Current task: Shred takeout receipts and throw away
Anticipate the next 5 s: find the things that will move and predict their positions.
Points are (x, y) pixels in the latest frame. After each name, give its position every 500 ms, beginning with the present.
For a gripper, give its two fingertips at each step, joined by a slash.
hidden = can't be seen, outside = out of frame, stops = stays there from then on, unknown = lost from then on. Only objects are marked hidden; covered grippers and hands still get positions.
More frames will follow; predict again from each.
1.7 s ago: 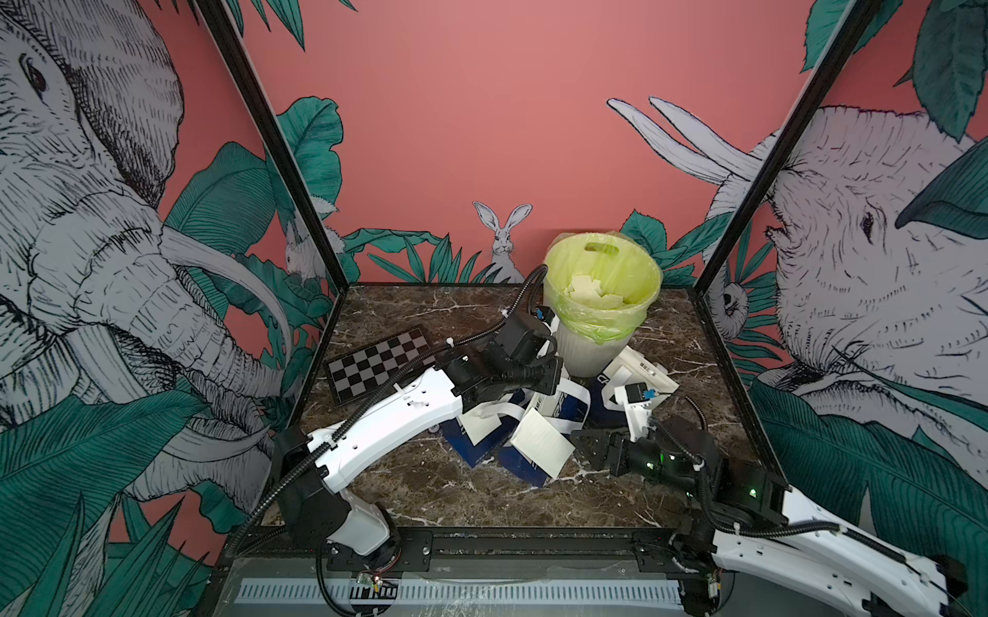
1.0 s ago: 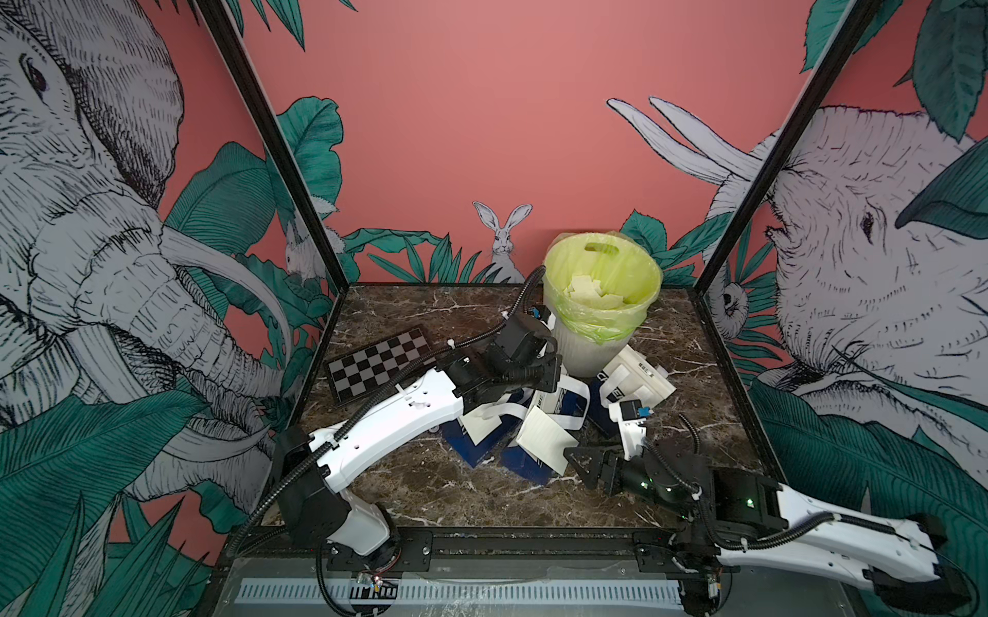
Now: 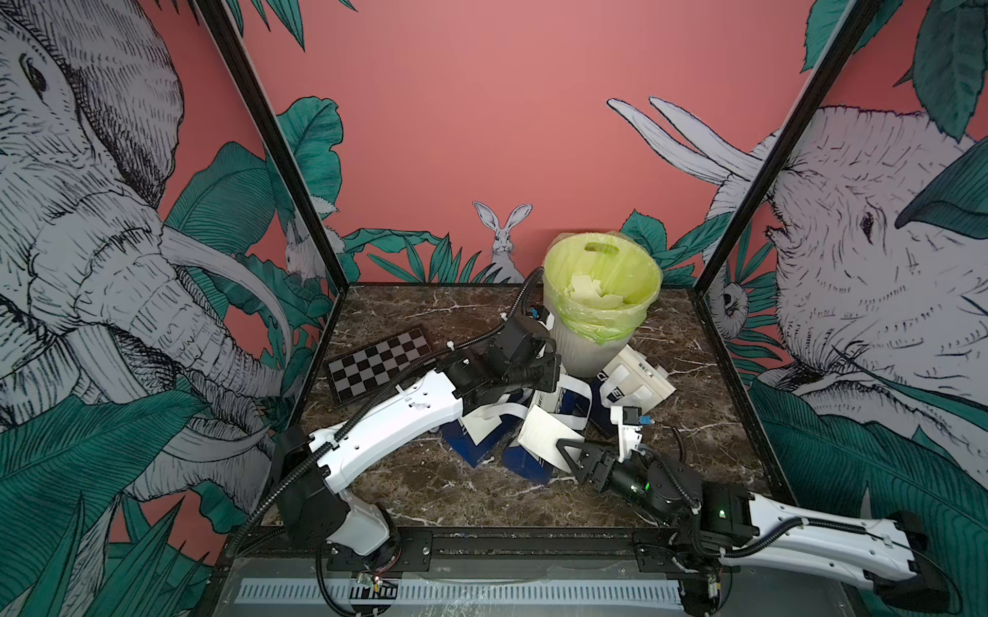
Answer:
white paper receipt: (548, 440) (550, 440) (552, 441) (559, 444) (568, 441) (584, 411) (600, 381) (611, 316) (610, 276) (604, 268) (605, 265)
robot's left gripper: (555, 364)/(555, 365) (554, 364)/(555, 364) (554, 363)/(554, 363) (554, 363)/(554, 363) (550, 361)/(551, 361) (550, 360)/(550, 360) (551, 352)/(565, 358) (540, 301)/(562, 322) (557, 269)/(569, 291) (586, 247)/(593, 272) (588, 236)/(592, 262)
robot's right gripper: (559, 441)/(571, 441) (565, 437)/(571, 435) (566, 446)/(570, 445) (574, 441)/(575, 441) (582, 443)/(582, 443) (596, 441)/(596, 441) (609, 409)/(609, 409) (625, 332)/(625, 332) (629, 269)/(629, 269) (615, 274)/(615, 274) (619, 275)/(619, 275)

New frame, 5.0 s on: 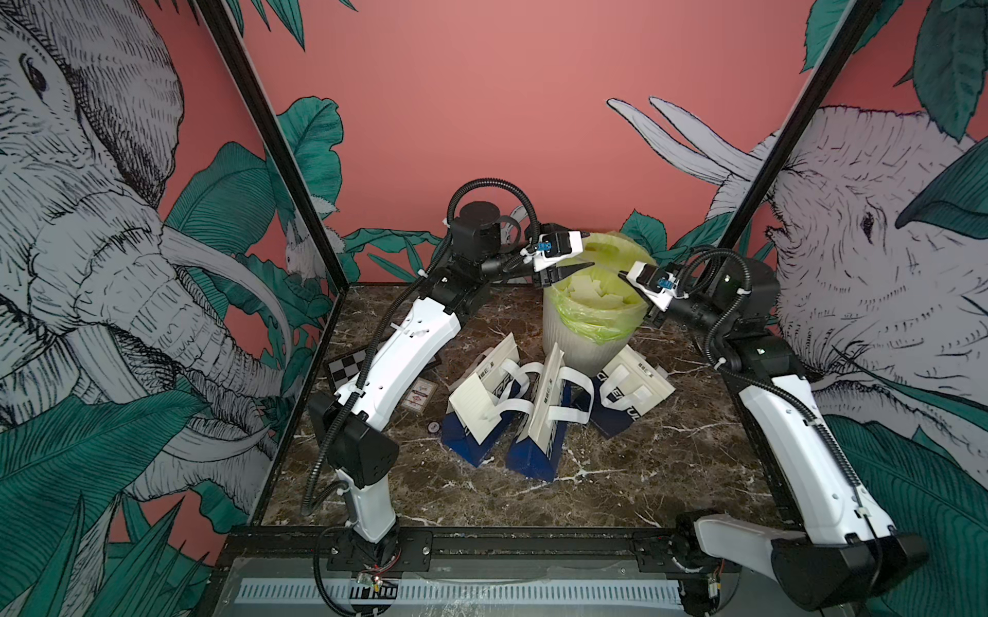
white paper receipt: (605, 265) (605, 265) (608, 268) (607, 275) (608, 279) (606, 282) (603, 286) (599, 287) stops
robot's left gripper: (588, 236)/(592, 262) (594, 256)/(596, 269) (596, 263)/(596, 263) (604, 274)/(604, 274) (609, 280)/(609, 280) (614, 269)/(614, 269) (611, 261)/(611, 261) (606, 253)/(606, 253) (584, 269)/(584, 269) (597, 284)/(597, 284) (600, 289)/(600, 289)
robot's right gripper: (619, 275)/(619, 275) (618, 273)/(618, 273) (616, 272)/(622, 264) (607, 281)/(616, 265) (610, 277)/(611, 274) (618, 281)/(618, 281) (617, 279)/(617, 279) (614, 280)/(614, 280) (612, 295)/(627, 272) (603, 296)/(611, 281) (603, 293)/(604, 291)

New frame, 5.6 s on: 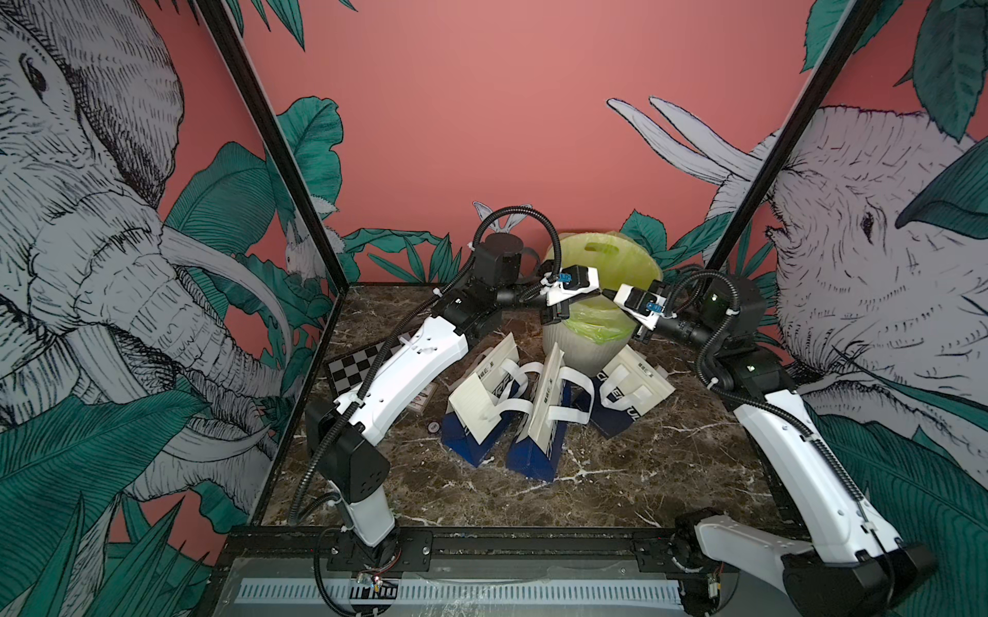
white paper receipt: (596, 296) (592, 300) (589, 303) (590, 308) (595, 313) (597, 310) (598, 307) (599, 305) (605, 302) (616, 305) (635, 252)
robot's left gripper: (599, 293)/(599, 293) (600, 282)/(600, 282) (587, 286)/(587, 286) (592, 299)/(592, 300) (593, 301)/(593, 301) (593, 303)/(593, 303) (594, 298)/(594, 306) (595, 302)/(595, 302) (595, 279)/(595, 279) (540, 221)/(540, 221) (556, 218)/(556, 218)
robot's right gripper: (604, 293)/(604, 292) (610, 294)/(610, 294) (609, 302)/(618, 286) (601, 312)/(609, 295) (600, 306)/(602, 301) (597, 304)/(597, 304) (597, 304)/(597, 304) (597, 306)/(597, 305) (600, 303)/(601, 303) (616, 315)/(616, 315) (648, 236)/(648, 236)

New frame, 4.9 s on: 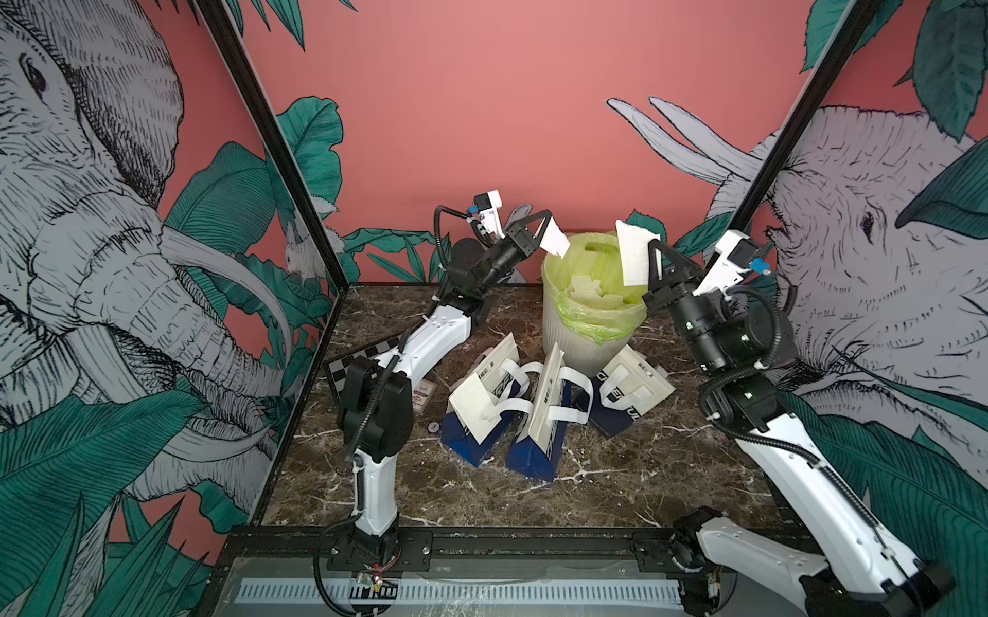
white paper receipt: (636, 253) (628, 242) (620, 235) (607, 245) (615, 237) (611, 239) (603, 241) (602, 248) (606, 257) (605, 266) (607, 265)
robot's left gripper: (551, 214)/(551, 214) (581, 211)/(581, 211) (584, 223)/(585, 222) (592, 222)/(593, 221) (592, 223)/(594, 220) (592, 224)/(595, 218) (594, 222)/(597, 217) (599, 219)/(599, 219) (617, 232)/(617, 232) (623, 246)/(623, 246) (625, 243)/(625, 243)
robot's right gripper: (651, 241)/(651, 241) (645, 222)/(645, 222) (636, 223)/(636, 223) (622, 231)/(622, 231) (629, 224)/(629, 224) (626, 225)/(626, 225) (616, 226)/(616, 226) (619, 234)/(629, 238) (626, 263)/(646, 249) (615, 268)/(626, 258) (617, 264)/(620, 261)

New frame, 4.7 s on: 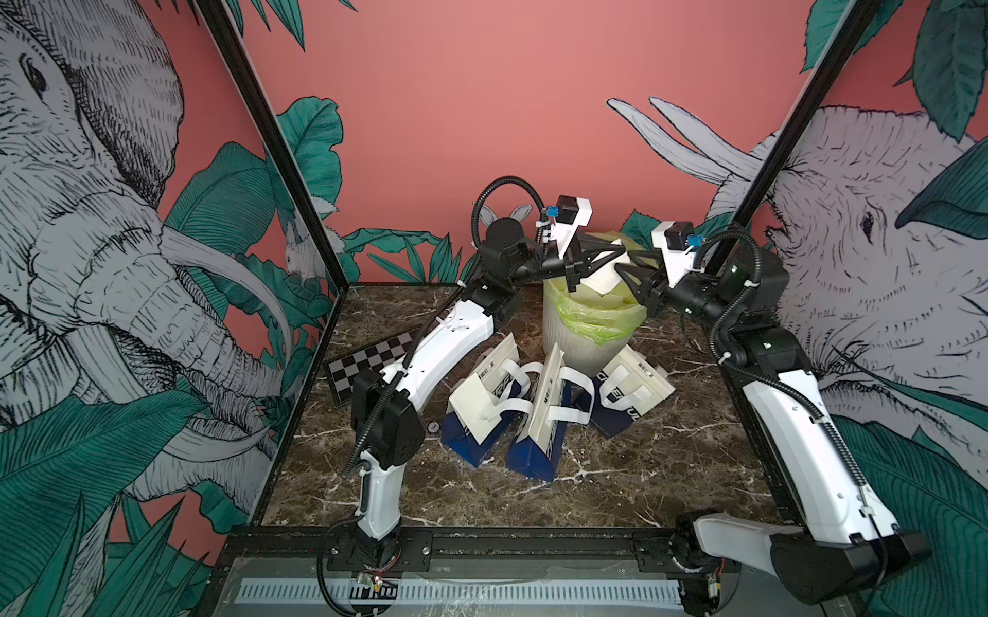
white paper receipt: (604, 270) (608, 263) (606, 270) (610, 255) (596, 280) (588, 286) stops
white paper receipt: (474, 409) (474, 409) (474, 409) (474, 409) (474, 409) (474, 409) (474, 409) (474, 409) (470, 409) (460, 410) (452, 402)
blue and white takeout bag: (483, 406) (483, 406) (483, 406) (483, 406) (483, 406) (483, 406) (483, 406) (483, 406) (480, 404) (473, 399) (468, 379)
robot's left gripper: (624, 248)/(624, 248) (626, 242)/(626, 242) (627, 249)/(627, 249) (618, 229)/(618, 229) (588, 221)/(588, 221) (589, 234)/(600, 238) (572, 240)/(588, 246) (505, 281)/(527, 294) (496, 352)/(507, 359) (482, 361)/(482, 361) (464, 343)/(464, 343)
robot's right gripper: (616, 265)/(626, 256) (616, 265)/(620, 261) (618, 264)/(618, 264) (606, 275)/(606, 275) (618, 269)/(618, 269) (604, 269)/(612, 266) (609, 272)/(622, 269) (588, 310)/(604, 304) (550, 361)/(564, 353) (529, 368)/(543, 361) (501, 391)/(517, 384)

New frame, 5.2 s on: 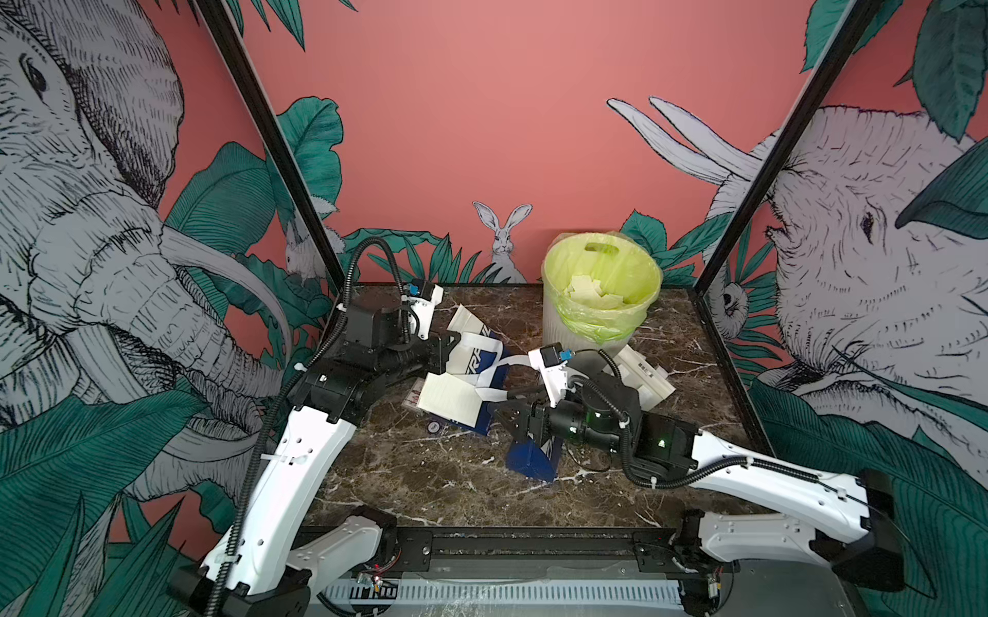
white paper receipt: (449, 398) (430, 392) (441, 388) (454, 387) (460, 386) (467, 387) (482, 384) (512, 357) (561, 312) (602, 277) (616, 267)
blue and white takeout bag: (466, 370) (444, 350) (450, 343) (459, 341) (466, 341) (460, 353) (459, 365) (465, 375) (471, 384) stops
robot's left gripper: (457, 336)/(457, 336) (429, 328)/(429, 328) (439, 318)/(439, 318) (444, 321)/(444, 321) (447, 320)/(447, 320) (446, 327)/(446, 327) (447, 333)/(448, 333) (461, 339)/(461, 339) (465, 344)/(472, 345) (483, 274)/(500, 286) (566, 231)/(575, 255)
robot's right gripper: (490, 405)/(505, 396) (474, 405)/(491, 396) (457, 405)/(475, 395) (474, 402)/(482, 396) (474, 402)/(481, 397) (486, 392)/(486, 392) (498, 396)/(498, 396) (521, 384)/(521, 384) (572, 321)/(572, 321) (619, 287)/(619, 287) (620, 282)/(620, 282)

